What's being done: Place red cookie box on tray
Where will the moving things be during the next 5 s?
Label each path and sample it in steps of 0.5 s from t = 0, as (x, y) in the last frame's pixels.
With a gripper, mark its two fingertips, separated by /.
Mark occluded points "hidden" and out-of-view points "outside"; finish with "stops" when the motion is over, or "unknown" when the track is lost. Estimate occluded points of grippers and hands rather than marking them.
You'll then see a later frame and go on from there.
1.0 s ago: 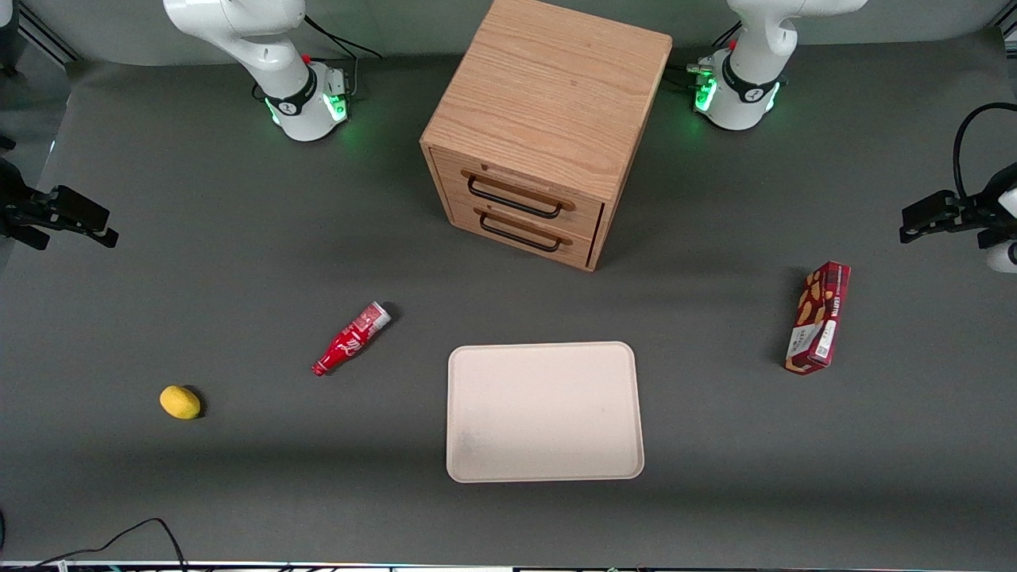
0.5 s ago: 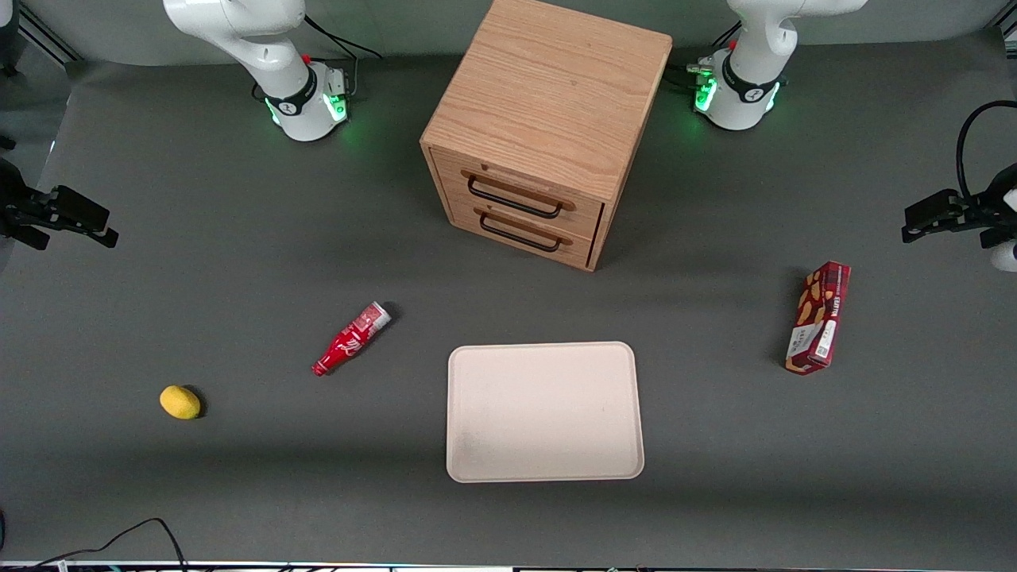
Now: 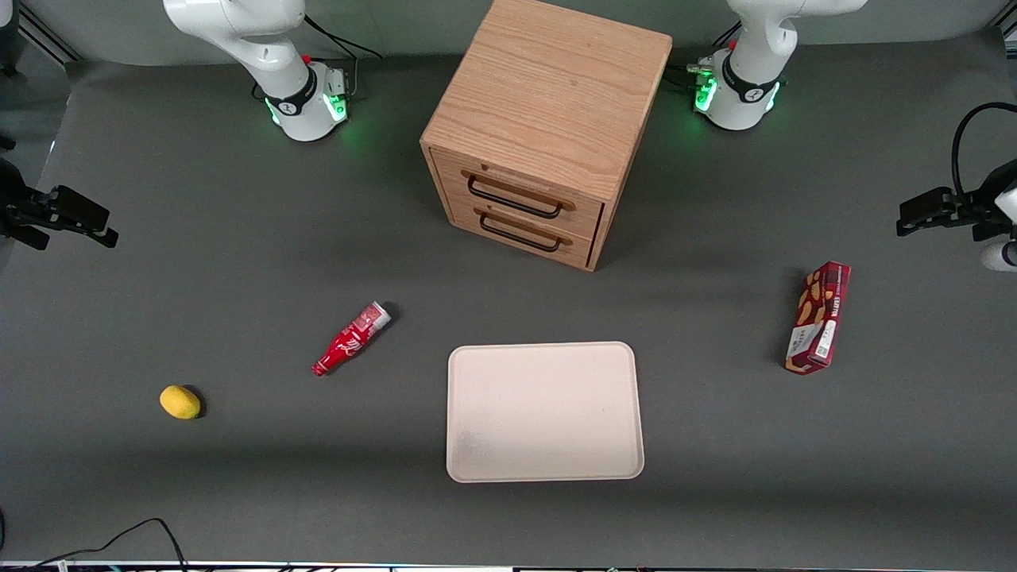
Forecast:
red cookie box: (817, 318) (817, 318) (817, 318) (817, 318) (817, 318) (817, 318) (831, 312) (846, 306) (845, 304) (783, 315) (721, 325)
gripper: (900, 231)/(971, 235) (863, 283)/(924, 293) (832, 312)/(885, 324) (816, 320)/(863, 336) (809, 316)/(856, 333) (808, 318)/(843, 330) (820, 324)/(824, 326) (825, 327)/(828, 328) (877, 299)/(881, 301) (912, 279)/(917, 281) (773, 299)/(777, 299)

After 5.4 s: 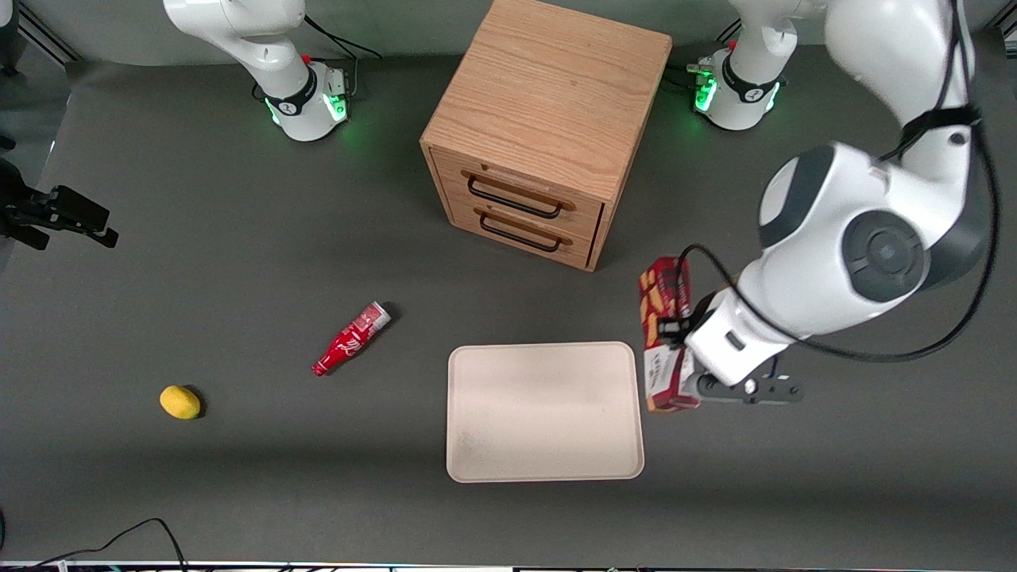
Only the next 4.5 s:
red cookie box: (669, 334) (633, 382) (619, 406) stops
gripper: (671, 348)/(674, 348) (623, 402)/(627, 402) (621, 417)/(625, 417) (615, 421)/(626, 421) (598, 420)/(644, 422) (597, 420)/(644, 422) (605, 412)/(653, 414) (701, 380)/(760, 387) (824, 313)/(886, 320) (903, 249)/(972, 253)

